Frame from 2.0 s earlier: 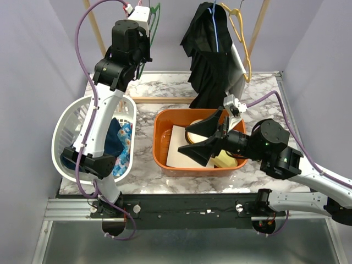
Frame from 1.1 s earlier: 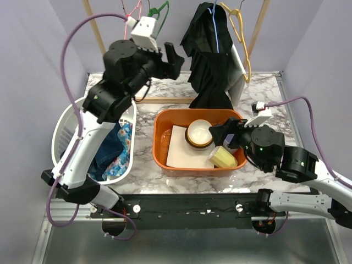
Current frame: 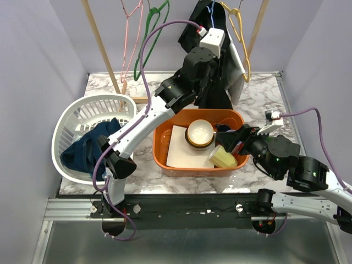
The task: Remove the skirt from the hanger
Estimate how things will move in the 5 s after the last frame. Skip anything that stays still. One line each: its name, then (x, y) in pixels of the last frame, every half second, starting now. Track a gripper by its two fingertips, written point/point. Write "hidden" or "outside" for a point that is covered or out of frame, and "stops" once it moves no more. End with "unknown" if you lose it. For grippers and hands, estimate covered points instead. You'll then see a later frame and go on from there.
black pleated skirt: (207, 54) (205, 54) (209, 55) (209, 58) (196, 67) (196, 69) (200, 67) (202, 67) (204, 66) (205, 65) (203, 61)
yellow plastic hanger: (237, 37) (234, 38) (234, 40) (233, 38) (227, 37) (228, 36) (229, 35) (231, 35) (232, 35) (231, 35) (228, 35)
white cloth: (233, 67) (229, 66) (230, 64) (230, 62) (225, 63) (226, 61) (227, 61) (230, 60) (230, 59) (230, 59) (227, 59)
robot's left gripper: (211, 59)/(222, 62) (198, 56)/(215, 59) (205, 57)/(209, 58) (205, 53)/(205, 53) (194, 37)/(194, 37) (192, 46)/(192, 46) (193, 48)/(198, 50) (196, 48)/(207, 51) (198, 48)/(204, 50) (204, 50)/(205, 50) (201, 42)/(201, 42)
robot's right gripper: (218, 131)/(235, 131) (216, 131)/(232, 130) (217, 130)/(233, 130) (217, 130)/(232, 129) (214, 128)/(230, 127) (214, 124)/(230, 123) (217, 125)/(232, 123) (224, 125)/(238, 124) stops

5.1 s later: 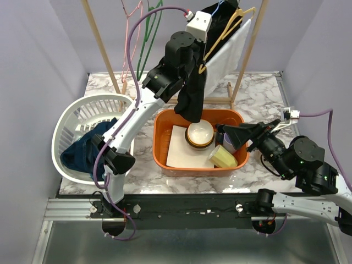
black pleated skirt: (202, 59) (194, 59) (184, 61) (171, 73) (166, 92) (164, 106) (161, 111) (167, 99) (177, 103) (179, 113) (143, 102)
blue wire hanger: (213, 28) (203, 29) (186, 32) (177, 41) (174, 57) (175, 70) (173, 71) (184, 57) (208, 35) (194, 35) (206, 42)
yellow plastic hanger: (228, 35) (228, 36) (229, 36) (229, 36) (234, 37) stops
robot's left gripper: (200, 41)/(200, 41) (189, 40)/(189, 40) (173, 46)/(173, 46) (153, 56)/(154, 57) (147, 83)/(148, 83) (146, 91)/(147, 92) (137, 87)/(150, 98) (141, 97)/(148, 104) (141, 104)/(141, 104) (133, 89)/(133, 89) (108, 64)/(108, 64)
robot's right gripper: (224, 124)/(238, 123) (218, 117)/(233, 115) (207, 97)/(225, 92) (181, 48)/(202, 41) (160, 45)/(180, 39) (165, 38)/(174, 36) (171, 37)/(171, 37) (196, 18)/(196, 18) (245, 5)/(245, 5) (250, 4)/(250, 4) (281, 6)/(281, 6)

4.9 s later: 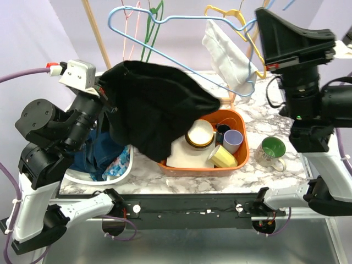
black pleated skirt: (153, 106) (115, 91) (91, 88) (104, 121) (105, 133) (104, 135) (103, 136) (101, 137) (99, 138) stops
blue wire hanger: (199, 41) (227, 44) (226, 58) (236, 70) (250, 80) (245, 87) (236, 90) (227, 93) (207, 111) (186, 131) (187, 123)
robot's left gripper: (118, 71)/(118, 71) (75, 44)/(75, 44) (61, 43)/(61, 43) (68, 91)/(68, 91) (74, 144)/(82, 136) (69, 108)/(85, 91) (110, 128)/(115, 122) (103, 141)/(110, 131) (90, 100)/(105, 89) (139, 102)/(147, 110) (154, 116)/(156, 127)
robot's right gripper: (263, 7)/(263, 7) (283, 16)/(283, 16) (273, 31)/(273, 31) (282, 46)/(282, 46) (292, 59)/(292, 59) (286, 63)/(286, 63) (274, 65)/(274, 65) (260, 66)/(260, 66) (206, 87)/(206, 87) (183, 105)/(183, 105) (189, 92)/(189, 92)

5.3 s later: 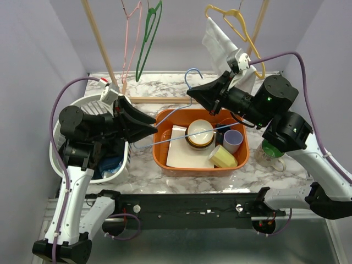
blue wire hanger: (187, 118) (187, 114) (180, 96) (171, 60) (164, 35) (166, 29) (171, 33) (172, 35) (172, 35) (171, 35) (169, 35)
robot's left gripper: (156, 119)/(158, 129) (159, 123)/(159, 123) (153, 113)/(153, 113) (141, 82)/(141, 82) (148, 56)/(148, 56) (154, 46)/(154, 46) (151, 54)/(167, 57) (137, 60)/(160, 66) (138, 81)/(159, 87) (133, 87)/(154, 94) (132, 88)/(153, 95)
robot's right gripper: (188, 89)/(188, 89) (190, 84)/(190, 84) (202, 91)/(217, 74) (226, 87)/(241, 73) (225, 81)/(241, 69) (230, 82)/(247, 70) (222, 76)/(245, 70) (225, 60)/(252, 56) (233, 42)/(259, 40) (236, 38)/(258, 36) (228, 47)/(245, 45)

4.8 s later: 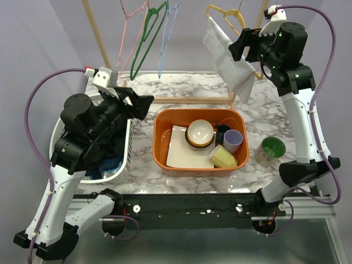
yellow plastic hanger: (235, 37) (234, 37) (227, 36) (231, 29) (234, 33) (233, 52) (226, 85) (223, 100) (222, 95) (225, 88) (233, 81)
white cloth: (229, 59) (227, 61) (221, 57) (223, 51) (224, 57) (228, 75) (208, 108) (206, 121) (204, 117) (203, 110) (204, 103)
robot's left gripper: (132, 88)/(154, 95) (132, 87)/(154, 95) (130, 86)/(152, 94) (130, 85)/(152, 93) (129, 82)/(150, 91) (136, 82)/(156, 92) (148, 83)/(164, 95) (149, 80)/(165, 93) (162, 91)/(165, 95) (162, 92)/(162, 92) (149, 90)/(151, 93)
robot's right gripper: (230, 45)/(249, 43) (228, 44)/(241, 43) (235, 37)/(235, 37) (239, 28)/(239, 28) (246, 33)/(246, 33) (245, 54)/(245, 54) (248, 90)/(248, 90) (252, 108)/(252, 108) (255, 106)/(255, 106) (257, 96)/(257, 96) (264, 96)/(264, 96)

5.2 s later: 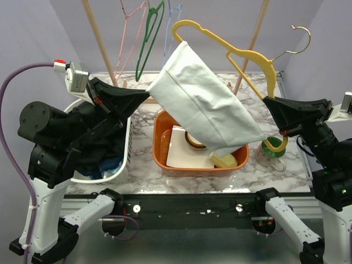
yellow plastic hanger: (237, 79) (239, 77) (234, 82) (223, 89) (221, 91) (220, 89) (221, 86) (223, 83) (225, 79) (231, 70) (243, 65)
white cloth: (205, 101) (208, 98) (209, 102) (205, 112) (201, 113) (200, 111) (198, 110) (198, 107) (198, 105) (190, 92) (178, 80)
robot's left gripper: (149, 91)/(149, 91) (157, 88)/(157, 88) (157, 82)/(167, 95) (158, 78)/(171, 94) (159, 79)/(168, 91) (168, 91)/(168, 91) (167, 91)/(167, 91) (167, 91)/(167, 91) (158, 84)/(158, 84) (141, 80)/(141, 80) (89, 65)/(89, 65)
robot's right gripper: (268, 93)/(268, 93) (268, 93)/(268, 93) (266, 98)/(266, 98) (256, 100)/(256, 100) (255, 102)/(255, 102) (252, 97)/(252, 97) (253, 93)/(253, 93) (252, 93)/(252, 93) (255, 87)/(255, 87) (258, 82)/(258, 82) (268, 79)/(268, 79)

